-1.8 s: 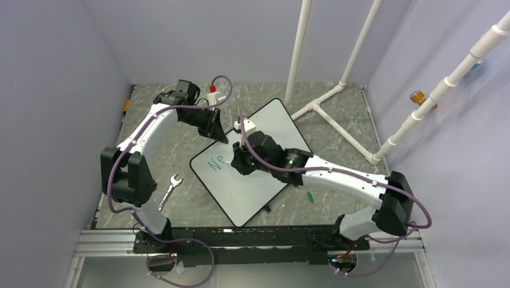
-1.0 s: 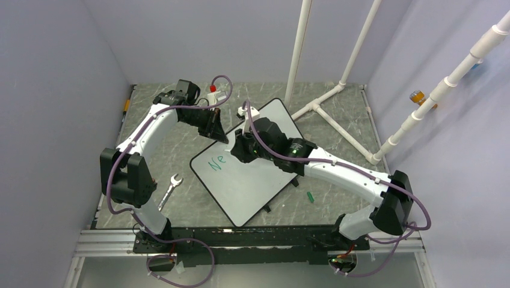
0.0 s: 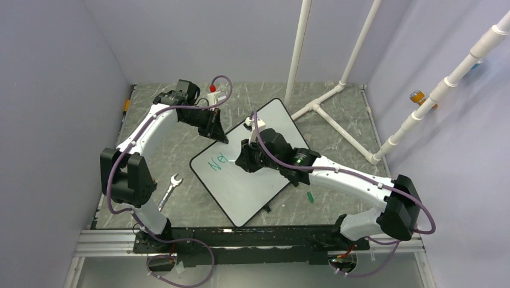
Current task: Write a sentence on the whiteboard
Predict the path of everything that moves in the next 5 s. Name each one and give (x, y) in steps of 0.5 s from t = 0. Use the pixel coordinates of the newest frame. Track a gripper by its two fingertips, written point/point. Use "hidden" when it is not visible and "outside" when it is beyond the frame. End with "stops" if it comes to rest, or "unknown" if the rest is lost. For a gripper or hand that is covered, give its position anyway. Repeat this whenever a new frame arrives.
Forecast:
white marker pen: (237, 162) (233, 154) (235, 155) (239, 158) (236, 150) (242, 147) (256, 154) (263, 156) (261, 158) (253, 154) (249, 147)
robot's right gripper: (237, 161)/(239, 160) (234, 154)/(236, 153) (233, 151)/(235, 150) (239, 158)/(241, 157) (236, 149)/(238, 148) (240, 148)/(242, 147) (260, 154)/(262, 153) (264, 156)/(266, 155) (262, 157)/(264, 156) (253, 153)/(255, 152) (247, 146)/(249, 145)

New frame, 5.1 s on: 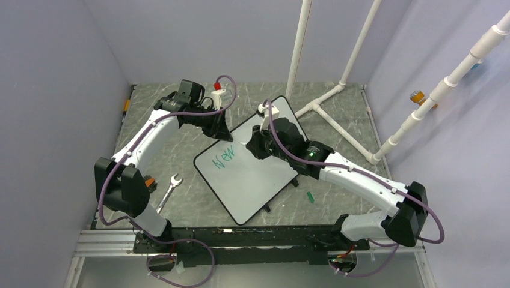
robot's right gripper: (248, 145)/(250, 144) (249, 142)/(251, 141) (248, 143)/(250, 143) (254, 154)/(256, 153) (250, 154)/(252, 154) (246, 148)/(248, 147) (248, 139)/(250, 138) (248, 139)/(250, 138) (255, 137)/(257, 136) (254, 140)/(256, 139) (252, 143)/(254, 142)

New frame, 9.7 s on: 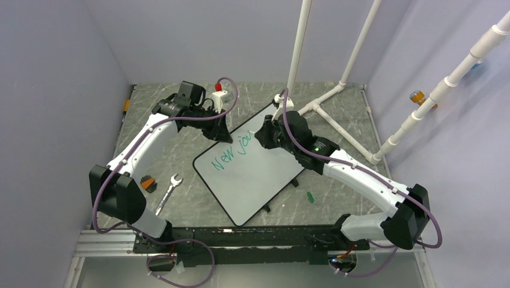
white marker pen: (256, 135) (259, 141) (262, 147) (263, 150) (264, 144) (267, 138) (270, 137) (272, 135) (269, 134) (266, 133) (264, 133)
robot's right gripper: (257, 134)/(259, 134) (258, 137)/(260, 136) (263, 146)/(265, 146) (264, 150)/(266, 150) (261, 147)/(264, 147) (269, 138)/(271, 137) (278, 139)/(280, 138) (274, 135)/(276, 134) (269, 134)/(271, 133) (267, 133)/(269, 132) (264, 132)/(266, 131)

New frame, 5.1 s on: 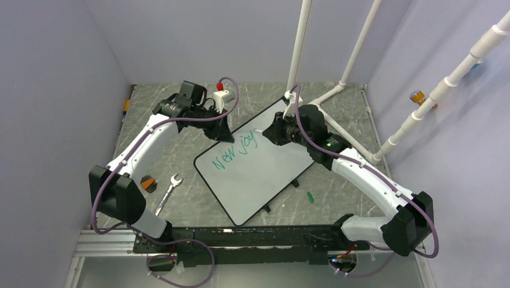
white marker pen: (263, 133) (264, 137) (269, 140) (270, 143) (273, 145) (281, 146) (287, 155) (275, 174) (255, 187) (243, 188) (236, 189)
robot's right gripper: (263, 133)/(266, 132) (265, 136)/(267, 136) (271, 137)/(273, 137) (270, 143)/(272, 142) (267, 138)/(269, 137) (280, 133)/(282, 132) (291, 155)/(293, 155) (277, 173)/(279, 172) (254, 187)/(256, 185) (239, 188)/(241, 187) (236, 188)/(238, 186)

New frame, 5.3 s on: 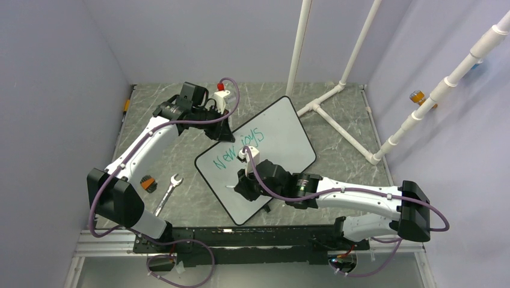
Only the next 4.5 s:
white marker pen: (235, 188) (241, 196) (236, 190) (231, 184) (229, 182) (231, 182) (237, 178) (238, 180) (237, 184) (240, 190)
robot's right gripper: (235, 187)/(237, 186) (242, 195)/(243, 194) (241, 195)/(242, 193) (230, 182)/(231, 180) (227, 181)/(229, 179) (231, 182)/(233, 180) (238, 176)/(240, 174) (238, 181)/(240, 179) (237, 183)/(239, 182) (240, 189)/(242, 187)

